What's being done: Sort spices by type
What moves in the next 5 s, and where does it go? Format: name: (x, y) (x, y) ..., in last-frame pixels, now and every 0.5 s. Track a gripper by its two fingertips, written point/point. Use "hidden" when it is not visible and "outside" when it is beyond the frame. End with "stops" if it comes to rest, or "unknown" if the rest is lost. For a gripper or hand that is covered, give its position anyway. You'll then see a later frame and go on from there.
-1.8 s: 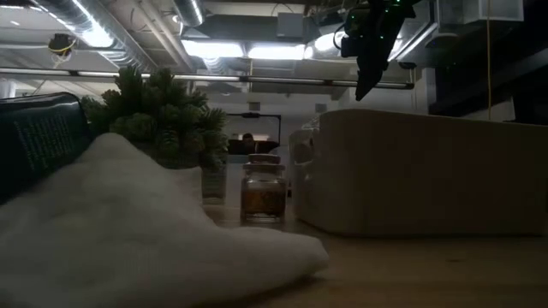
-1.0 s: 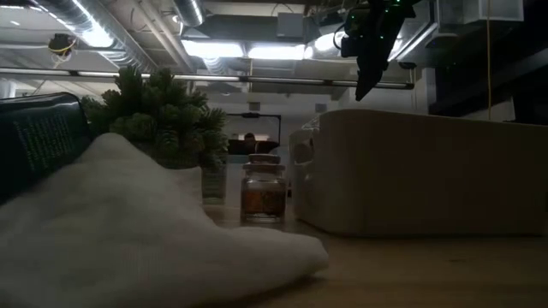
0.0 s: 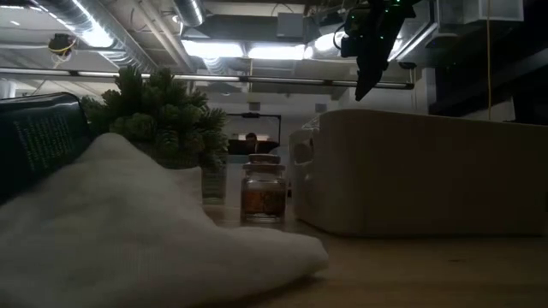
dark green spice tin: (36, 149) (36, 149) (36, 149) (36, 149) (36, 149) (36, 150) (36, 152) (36, 156) (36, 156) (36, 158) (33, 188)
left gripper: outside outside outside outside (10, 43)/(23, 44) (64, 89)/(73, 91) (61, 113)/(74, 114) (41, 128)/(60, 128) (46, 133)/(70, 133) (54, 140)/(82, 140) (37, 169)/(70, 169)
right gripper: (356, 100)/(360, 100) (356, 100)/(360, 100) (356, 100)/(360, 100) (356, 100)/(360, 100) (356, 100)/(360, 100) (355, 99)/(358, 99) (353, 98)/(364, 91) (350, 96)/(372, 81) (334, 79)/(355, 70) (322, 63)/(343, 53) (319, 53)/(339, 43)

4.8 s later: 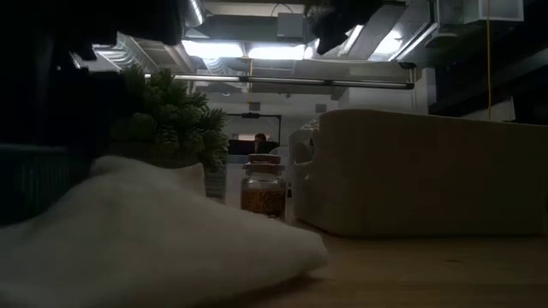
dark green spice tin: (34, 187) (31, 189) (29, 192) (26, 200) (26, 193) (27, 176) stops
left gripper: (39, 167)/(73, 167) (35, 171)/(66, 171) (31, 176)/(59, 176) (27, 180)/(56, 180) (29, 163)/(53, 161) (40, 130)/(57, 126) (75, 86)/(93, 85) (163, 51)/(171, 51) (204, 51)/(211, 51) (187, 45)/(194, 45) (171, 38)/(178, 38)
right gripper: (319, 54)/(339, 44) (319, 53)/(339, 43) (319, 52)/(339, 41) (319, 51)/(339, 41) (319, 51)/(339, 41) (319, 51)/(339, 41) (319, 51)/(339, 41) (344, 38)/(361, 32) (368, 12)/(381, 9) outside outside

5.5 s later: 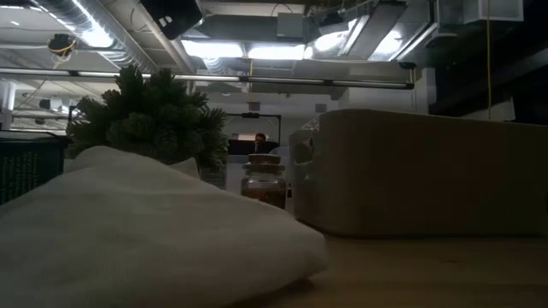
left gripper: (168, 38)/(175, 38) (153, 37)/(160, 37) (140, 27)/(146, 27) (128, 22)/(134, 22) (120, 43)/(130, 44) (122, 44)/(132, 45) (101, 50)/(113, 51) (17, 55)/(36, 59) (0, 89)/(41, 92) (0, 87)/(18, 92) (0, 91)/(8, 96)
right gripper: outside outside outside outside (248, 0)/(298, 56) (167, 4)/(254, 107) (197, 0)/(269, 66) (205, 0)/(281, 55) (188, 0)/(289, 71) (107, 28)/(286, 82) (66, 75)/(280, 102)

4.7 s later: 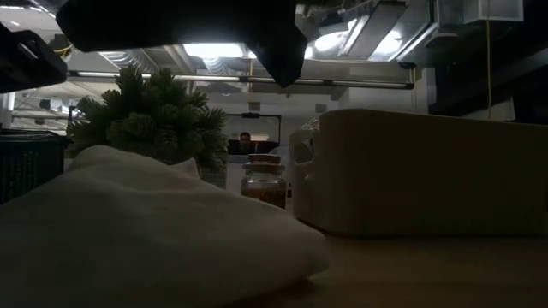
dark green spice tin: (27, 174) (29, 174) (39, 177) (52, 183) (63, 180) (77, 161) (79, 161) (82, 159) (89, 162) stops
white cloth: (135, 234) (137, 234) (157, 239) (177, 245) (202, 253) (210, 255) stops
left gripper: (0, 86)/(7, 92) (0, 95)/(9, 101) (0, 113)/(27, 102) (0, 130)/(60, 99) (0, 157)/(105, 92) (0, 145)/(141, 93) (0, 145)/(144, 96) (0, 146)/(144, 99) (0, 149)/(147, 102) (0, 150)/(159, 106) (0, 150)/(167, 111)
right gripper: (68, 41)/(284, 86) (65, 105)/(277, 117) (62, 145)/(276, 133) (83, 181)/(286, 140) (149, 231)/(311, 161) (173, 252)/(327, 169) stops

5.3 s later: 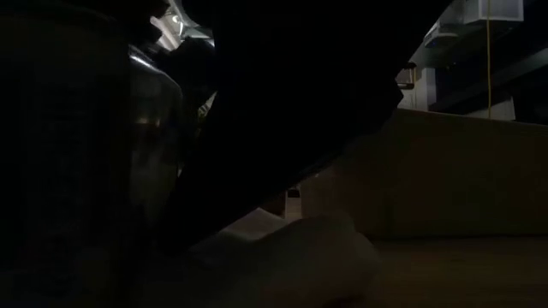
dark green spice tin: (84, 157) (86, 155) (87, 147) (91, 107) (118, 34) (170, 4) (199, 34) (195, 56) (202, 52) (213, 41) (219, 38)
white cloth: (207, 255) (205, 252) (200, 252) (180, 244) (148, 217) (138, 198) stops
left gripper: (0, 150)/(173, 115) (9, 149)/(178, 119) (19, 137)/(179, 112) (45, 96)/(180, 88) (97, 36)/(187, 51) (144, 18)/(191, 47) (131, 50)/(159, 88) (116, 67)/(143, 106) (121, 60)/(146, 102) (129, 47)/(153, 96) (134, 42)/(158, 92)
right gripper: (168, 252)/(327, 167) (153, 242)/(319, 164) (159, 245)/(323, 165) (172, 212)/(325, 149) (190, 93)/(340, 74) (203, 18)/(359, 18) (215, 28)/(373, 23) (221, 36)/(379, 35) (223, 31)/(362, 40) (223, 21)/(338, 39) (230, 23)/(340, 47)

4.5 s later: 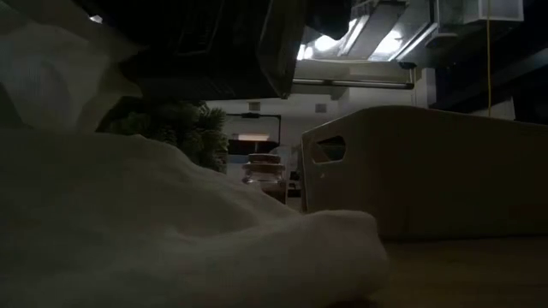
dark green spice tin: (212, 41) (219, 38) (226, 34) (235, 24) (244, 12) hidden hidden hidden hidden hidden hidden
left gripper: (128, 47)/(152, 96) (133, 42)/(158, 92) (138, 37)/(164, 88) (140, 37)/(167, 80) (149, 37)/(177, 68) (195, 28)/(214, 49) (238, 26)/(248, 32) outside outside outside (268, 9)/(277, 10)
right gripper: (223, 21)/(338, 38) (229, 23)/(340, 47) (236, 25)/(341, 55) (243, 19)/(344, 52) (248, 9)/(348, 41) outside outside outside outside outside outside

